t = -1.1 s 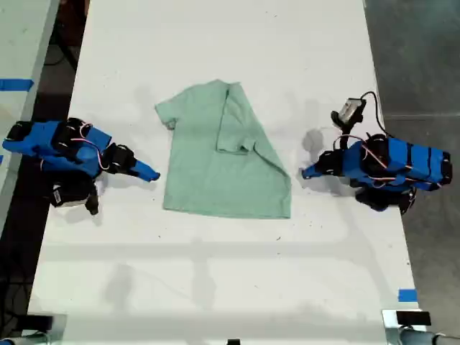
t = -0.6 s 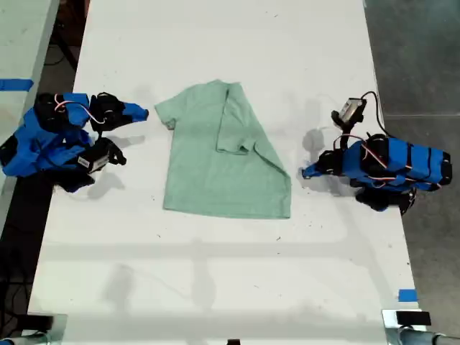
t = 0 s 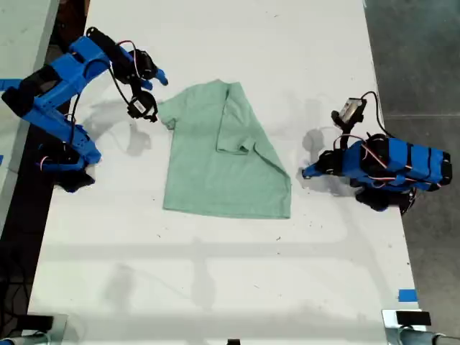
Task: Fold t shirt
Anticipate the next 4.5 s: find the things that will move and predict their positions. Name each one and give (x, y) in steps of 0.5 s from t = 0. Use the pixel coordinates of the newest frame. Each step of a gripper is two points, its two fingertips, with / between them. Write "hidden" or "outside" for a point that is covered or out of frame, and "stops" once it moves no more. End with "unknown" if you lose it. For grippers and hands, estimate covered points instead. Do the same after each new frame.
robot's left gripper: (156, 83)/(163, 80) (157, 103)/(166, 101) (158, 106)/(158, 106) (185, 87)/(185, 87) (219, 131)/(219, 131) (217, 137)/(233, 139) (176, 80)/(191, 73) (145, 108)/(145, 107) (157, 143)/(157, 143) (157, 144)/(157, 144)

